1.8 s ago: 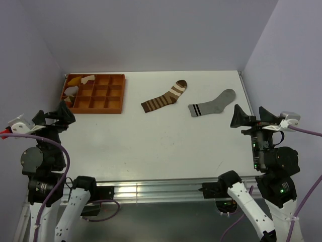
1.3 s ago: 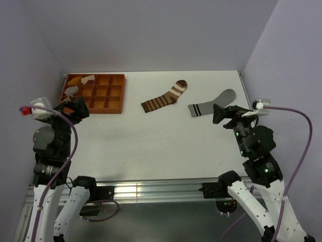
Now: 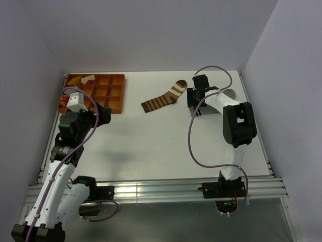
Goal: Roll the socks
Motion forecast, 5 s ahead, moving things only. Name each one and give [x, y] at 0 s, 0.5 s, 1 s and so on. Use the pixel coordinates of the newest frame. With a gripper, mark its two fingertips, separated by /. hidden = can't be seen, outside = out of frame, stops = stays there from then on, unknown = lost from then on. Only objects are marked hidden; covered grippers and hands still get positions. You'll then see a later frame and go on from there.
grey sock with black stripes: [214, 105] [214, 105] [211, 106] [191, 114] [173, 130] [173, 130] [173, 130] [173, 130] [172, 127] [170, 123] [170, 123]
robot's left gripper: [94, 112]/[110, 109] [94, 112]/[110, 109] [94, 112]/[110, 109] [94, 112]/[110, 109] [96, 113]/[112, 109] [101, 119]/[115, 114] stops
robot's right gripper: [189, 107]/[198, 106] [188, 110]/[195, 109] [187, 113]/[192, 111] [166, 131]/[170, 128] [153, 149]/[158, 145] [151, 144]/[156, 139] [154, 148]/[158, 143] [167, 129]/[174, 126] [168, 128]/[175, 125] [166, 123]/[173, 120] [150, 140]/[156, 134]

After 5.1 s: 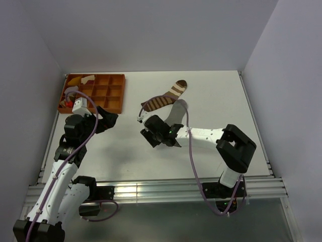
robot's left gripper: [103, 120]/[117, 115] [103, 120]/[117, 115] [103, 120]/[117, 115] [103, 120]/[117, 115] [103, 120]/[117, 115] [104, 120]/[117, 115] [108, 122]/[121, 118] [123, 127]/[135, 123] [130, 130]/[142, 125] [136, 133]/[146, 129] [143, 138]/[148, 136]
robot's right gripper: [150, 141]/[156, 136] [149, 141]/[154, 136] [150, 141]/[154, 136] [150, 141]/[154, 137] [151, 141]/[155, 137] [152, 140]/[154, 139] [152, 140]/[152, 140] [154, 139]/[154, 139] [155, 136]/[156, 136] stops

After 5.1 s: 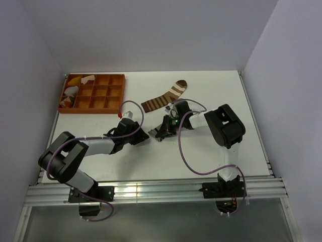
robot's left gripper: [144, 138]/[148, 136] [149, 134]/[151, 133] [152, 131]/[154, 130] [154, 130]/[156, 129] [155, 130]/[157, 129] [152, 130]/[155, 129] [154, 126]/[157, 125] [154, 128]/[156, 127] stops
robot's right gripper: [156, 136]/[156, 137] [156, 137]/[156, 137] [156, 137]/[157, 137] [157, 136]/[157, 136] [158, 136]/[158, 136] [158, 136]/[158, 136] [158, 136]/[158, 136] [158, 136]/[158, 136] [158, 135]/[160, 135] [164, 130]/[168, 130] [159, 135]/[165, 132]

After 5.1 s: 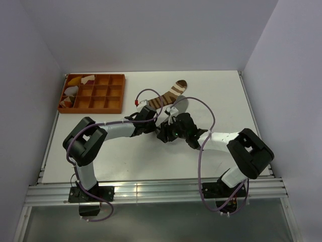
robot's left gripper: [155, 128]/[155, 128] [156, 128]/[156, 128] [156, 128]/[156, 128] [153, 129]/[155, 128] [146, 131]/[153, 127] [148, 133]/[155, 129] [152, 130]/[156, 126] [154, 128]/[157, 125] [155, 126]/[156, 126] stops
robot's right gripper: [158, 136]/[163, 132] [159, 138]/[165, 135] [161, 137]/[162, 137] [164, 135]/[164, 135] [163, 134]/[163, 134] [163, 134]/[163, 134] [163, 133]/[163, 133] [163, 133]/[163, 133] [164, 133]/[164, 133] [163, 125]/[167, 125] [164, 135]/[169, 132]

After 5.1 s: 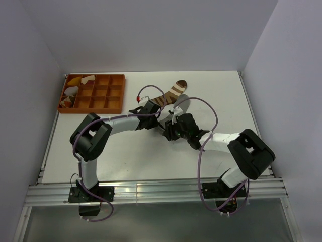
robot's left gripper: [155, 125]/[156, 125] [155, 125]/[156, 125] [155, 125]/[156, 125] [155, 125]/[156, 125] [148, 129]/[157, 124] [148, 130]/[157, 125] [153, 127]/[159, 124] [156, 126]/[161, 123] [160, 125]/[161, 124] stops
robot's right gripper: [163, 133]/[168, 131] [159, 133]/[165, 130] [157, 133]/[162, 130] [161, 131]/[161, 131] [163, 131]/[163, 131] [165, 131]/[165, 131] [166, 131]/[166, 131] [166, 131]/[166, 131] [166, 131]/[166, 131] [169, 124]/[172, 126] [165, 131]/[171, 129]

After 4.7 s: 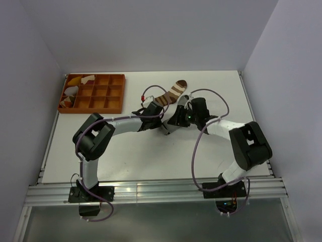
robot's left gripper: [159, 124]/[159, 124] [158, 125]/[158, 125] [158, 125]/[158, 125] [159, 125]/[159, 125] [159, 125]/[159, 125] [158, 125]/[158, 125] [149, 126]/[158, 122] [152, 125]/[160, 122] [156, 126]/[163, 123] [160, 124]/[166, 122] [162, 125]/[166, 123]
robot's right gripper: [168, 122]/[173, 123] [167, 136]/[174, 133] [162, 135]/[169, 131] [159, 135]/[166, 131] [161, 135]/[164, 132] [162, 134]/[162, 134] [165, 132]/[165, 132] [169, 131]/[169, 131] stops

